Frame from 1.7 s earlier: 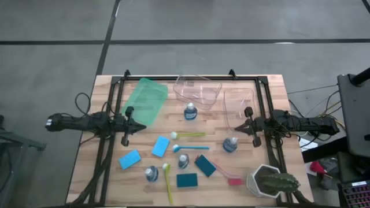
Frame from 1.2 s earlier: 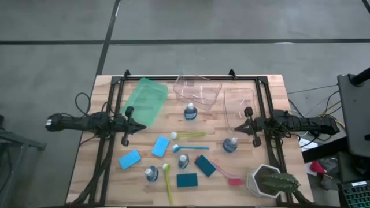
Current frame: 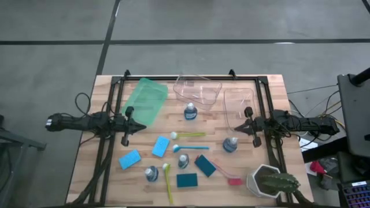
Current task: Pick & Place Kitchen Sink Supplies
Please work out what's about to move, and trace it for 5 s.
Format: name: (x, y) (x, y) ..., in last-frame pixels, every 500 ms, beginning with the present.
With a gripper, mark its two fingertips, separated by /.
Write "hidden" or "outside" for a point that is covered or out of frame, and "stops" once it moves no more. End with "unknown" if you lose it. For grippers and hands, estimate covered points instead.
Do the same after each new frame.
robot's right gripper: (234, 129)/(234, 129) (238, 122)/(238, 122) (231, 118)/(231, 115) (228, 127)/(231, 122) (231, 141)/(235, 134) (230, 145)/(235, 139) stops

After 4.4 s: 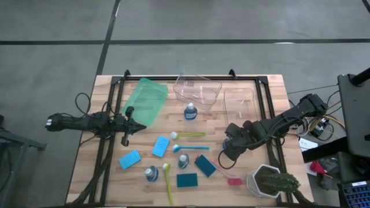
blue dish soap bottle: (230, 144) (230, 144) (228, 143) (227, 132) (230, 110) (238, 98) (246, 98) (247, 101) stops
robot's right gripper: (231, 144)/(235, 139) (232, 143)/(235, 139) (231, 143)/(233, 139) (231, 131)/(234, 127) (233, 111)/(237, 108) (243, 96)/(247, 93) (245, 93)/(250, 92) (248, 95)/(252, 94) stops

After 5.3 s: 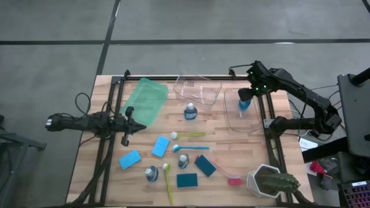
robot's right gripper: (246, 97)/(251, 95) (243, 89)/(250, 87) (237, 89)/(243, 86) (221, 94)/(224, 89) (202, 101)/(204, 95) (191, 106)/(191, 98) (188, 109)/(189, 101) (189, 112)/(189, 104) (189, 110)/(190, 104) (190, 109)/(191, 105) (193, 107)/(195, 103)

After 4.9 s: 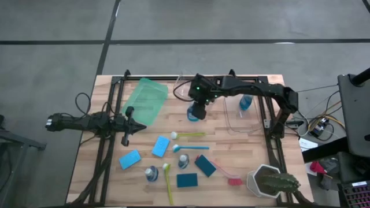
blue dish soap bottle: (194, 112) (198, 108) (213, 100) (226, 100) (236, 102) (236, 102) (235, 102) stops
robot's right gripper: (192, 107)/(194, 103) (197, 102)/(199, 98) (216, 92)/(220, 89) (232, 92)/(236, 90) (238, 93)/(243, 92) (234, 92)/(239, 91) (233, 93)/(238, 92) stops

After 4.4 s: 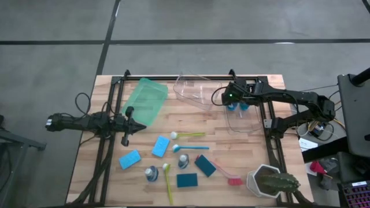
robot's right gripper: (233, 95)/(238, 94) (232, 95)/(238, 94) (229, 92)/(237, 90) (224, 92)/(231, 89) (212, 95)/(218, 90) (200, 111)/(202, 103) (193, 125)/(194, 116) (182, 146)/(181, 137) (182, 154)/(180, 145) (183, 158)/(181, 149) (181, 160)/(179, 151)

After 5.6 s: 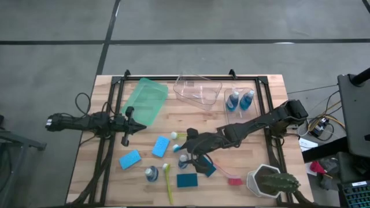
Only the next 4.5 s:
blue dish soap bottle: (183, 161) (183, 161) (183, 161) (183, 161) (183, 161) (183, 161) (183, 159) (184, 156) (192, 147) (199, 138)
robot's right gripper: (182, 163)/(180, 150) (181, 165)/(179, 152) (182, 165)/(180, 153) (182, 163)/(181, 152) (181, 162)/(180, 153) (181, 161)/(181, 155) (179, 160)/(178, 155) (182, 153)/(182, 148) (187, 147)/(187, 142) (197, 136)/(198, 131)

